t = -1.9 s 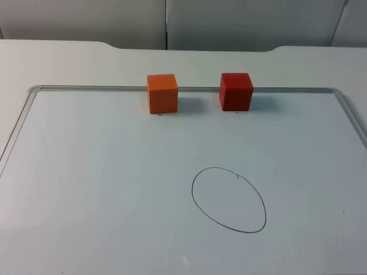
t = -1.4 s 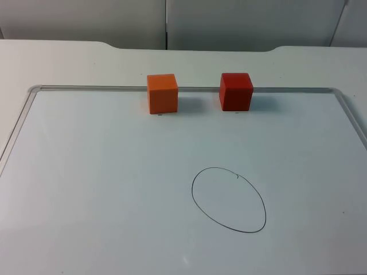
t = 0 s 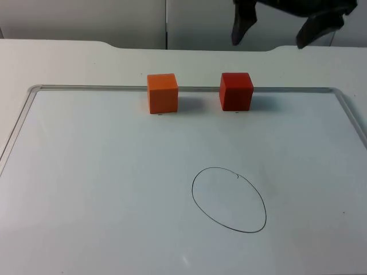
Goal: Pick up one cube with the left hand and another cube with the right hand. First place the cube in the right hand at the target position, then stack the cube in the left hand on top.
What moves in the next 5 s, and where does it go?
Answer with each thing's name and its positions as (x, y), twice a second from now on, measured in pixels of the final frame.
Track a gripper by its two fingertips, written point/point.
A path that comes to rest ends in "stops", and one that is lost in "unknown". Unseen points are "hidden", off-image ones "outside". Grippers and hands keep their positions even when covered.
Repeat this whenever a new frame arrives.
red cube: (236, 92) (236, 92) (236, 92) (236, 92) (240, 74) hidden hidden hidden hidden hidden hidden
right gripper: (235, 45)/(299, 48) (214, 69)/(274, 76) (213, 83)/(269, 89) (221, 92)/(257, 96) (225, 75)/(256, 78) outside outside outside outside outside outside

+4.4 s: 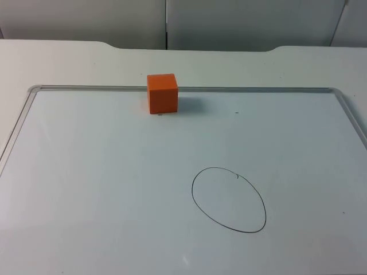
orange cube: (162, 93) (162, 93) (162, 93) (162, 93) (162, 93) (162, 93) (162, 93) (162, 93) (162, 93) (167, 94) (170, 94)
left gripper: outside outside outside outside (112, 47)/(179, 38) (137, 70)/(200, 72) (141, 91)/(201, 91) (143, 94)/(202, 93) (144, 105)/(196, 104) (152, 112)/(186, 112) (151, 115)/(188, 114)

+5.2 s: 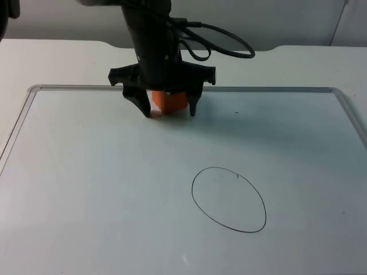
orange cube: (170, 93) (171, 91) (171, 91) (173, 90) (174, 90) (174, 90) (174, 91) (177, 93) (162, 68) (154, 7) (51, 136)
left gripper: (148, 117)/(193, 116) (167, 118)/(213, 112) (155, 114)/(203, 110) (162, 91)/(212, 85) (162, 81)/(223, 73) (164, 66)/(213, 88) (162, 74)/(203, 103) (167, 84)/(191, 104) (152, 59)/(172, 77) (143, 0)/(165, 11) (41, 122)/(61, 149)

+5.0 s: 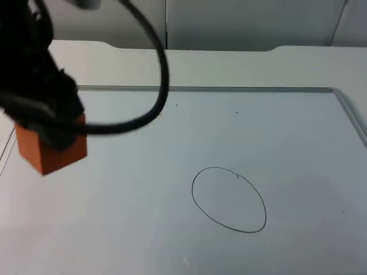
red cube: hidden (305, 119) (259, 177) (241, 195) stops
orange cube: (51, 136) (31, 188) (33, 185) (36, 183) (37, 182) (38, 182) (38, 182) (45, 163) (129, 107) (231, 125) (244, 159)
left gripper: (41, 122)/(61, 149) (22, 175)/(37, 204) (24, 171)/(40, 200) (27, 170)/(43, 198) (28, 169)/(45, 198) (29, 169)/(46, 197) (29, 169)/(46, 197) (36, 151)/(54, 178) (120, 95)/(141, 118) (222, 114)/(243, 138) (235, 149)/(254, 174)
right gripper: outside (295, 125)/(311, 103) (249, 186)/(263, 162) (231, 206)/(244, 182) (231, 204)/(244, 179) (231, 204)/(245, 178) (225, 198)/(248, 170) (209, 176)/(252, 140) outside outside outside

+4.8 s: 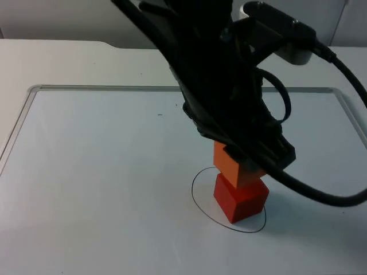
orange cube: (241, 156) (247, 162) (248, 170) (248, 171) (248, 171) (250, 172) stops
left gripper: (233, 147)/(253, 171) (238, 154)/(256, 178) (239, 161)/(257, 186) (239, 163)/(257, 188) (239, 163)/(257, 188) outside outside outside outside outside outside

